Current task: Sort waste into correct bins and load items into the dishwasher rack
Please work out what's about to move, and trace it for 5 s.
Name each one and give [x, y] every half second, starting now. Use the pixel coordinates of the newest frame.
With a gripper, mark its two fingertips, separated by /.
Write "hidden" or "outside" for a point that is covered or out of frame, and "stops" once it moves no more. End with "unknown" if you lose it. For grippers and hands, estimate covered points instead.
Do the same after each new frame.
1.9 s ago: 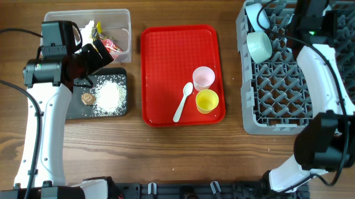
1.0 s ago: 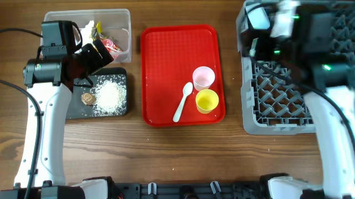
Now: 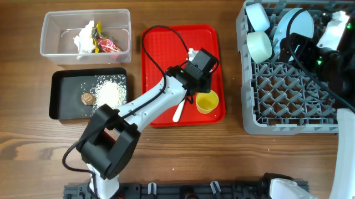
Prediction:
pink cup: hidden hidden [200, 67] [163, 26] [189, 43] [189, 33] [189, 32] [190, 31] [201, 34] [256, 57] [287, 82]
robot's left gripper: [192, 81]/[208, 83] [198, 69]/[208, 70] [189, 65]/[189, 65] [151, 32]/[151, 32] [175, 44]/[175, 44] [176, 37]/[176, 37] [176, 37]/[176, 37] [174, 35]/[175, 33] [173, 36]/[177, 30] [154, 48]/[165, 36] [137, 72]/[151, 60]
robot's right gripper: [281, 42]/[313, 51] [277, 43]/[308, 53] [277, 43]/[308, 53] [251, 39]/[272, 43] [199, 49]/[196, 40] [186, 46]/[186, 40] [184, 36]/[184, 27] [179, 38]/[180, 31] [195, 28]/[197, 23] [246, 23]/[261, 25] [292, 78]/[311, 89]

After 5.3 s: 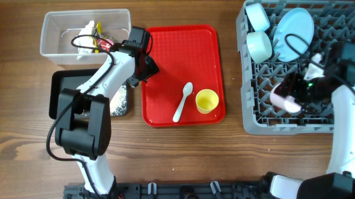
pink cup: [285, 98] [270, 95] [264, 96] stops
yellow cup: [207, 101] [207, 101] [207, 101] [207, 101] [207, 101] [206, 99] [197, 77] [187, 53] [190, 45] [193, 36] [178, 34]
robot's left gripper: [139, 80]/[154, 72] [137, 80]/[151, 71] [137, 81]/[151, 72] [167, 85]/[180, 85] [186, 80]/[199, 81] [195, 93]/[202, 95] [172, 62]/[172, 62] [182, 56]/[182, 56] [186, 49]/[186, 49] [179, 53]/[194, 45] [188, 51]/[188, 51]
robot's right gripper: [275, 92]/[293, 102] [263, 87]/[280, 96] [263, 52]/[287, 61] [242, 57]/[270, 64] [250, 54]/[278, 61] [249, 54]/[278, 61] [226, 51]/[246, 54] [200, 49]/[198, 51] [190, 52]/[187, 50] [189, 50]/[187, 48] [187, 49]/[187, 47]

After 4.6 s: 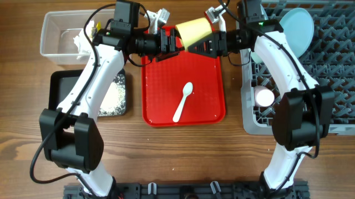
yellow cup: [194, 33] [174, 35] [168, 33] [165, 32] [163, 35] [172, 40] [178, 42] [180, 40] [221, 15] [274, 2] [291, 54]
robot's left gripper: [180, 52]/[192, 46] [188, 51]/[188, 51] [154, 44]/[172, 40] [166, 34]/[176, 31] [171, 41]/[171, 41] [175, 39]/[175, 39] [178, 40]/[178, 40] [175, 43]/[180, 37] [133, 43]/[148, 30] [117, 47]/[138, 35] [114, 53]/[136, 41]
robot's right gripper: [188, 49]/[187, 48] [187, 49]/[187, 46] [230, 21]/[243, 22] [238, 24]/[255, 27] [236, 27]/[252, 30] [198, 40]/[200, 34] [178, 48]/[178, 44] [181, 45]/[181, 40] [221, 21]/[225, 18] [266, 9]/[286, 6] [312, 74]/[332, 87]

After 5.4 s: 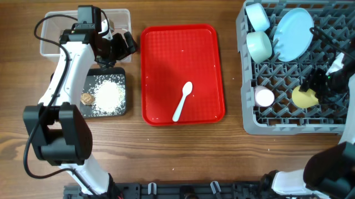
yellow cup: [305, 96] [300, 95] [296, 93] stops
white plastic spoon: [183, 102] [183, 102] [183, 102] [183, 102] [183, 102] [208, 84] [251, 77] [325, 118] hidden hidden hidden
robot's left gripper: [117, 60]/[138, 48] [118, 60]/[139, 49] [113, 61]/[135, 49] [102, 69]/[125, 57] stops
robot's right gripper: [301, 90]/[320, 102] [292, 85]/[317, 100] [218, 52]/[247, 51] [168, 105]/[187, 100] [175, 103]/[190, 99] [196, 96]/[198, 96] [275, 59]/[276, 59] [338, 114]/[338, 115] [333, 102]/[337, 116] [255, 68]/[289, 68] [250, 74]/[282, 70]

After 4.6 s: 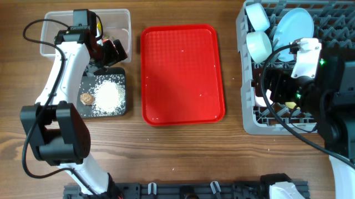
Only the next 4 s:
robot's left gripper: [102, 69]/[125, 57] [101, 69]/[125, 57] [101, 70]/[125, 58] [101, 70]/[125, 58] [83, 42]/[114, 37] [89, 99]/[118, 97] [91, 106]/[119, 104] stops
robot's right gripper: [253, 71]/[287, 72] [245, 95]/[273, 93] [243, 106]/[269, 103] stops

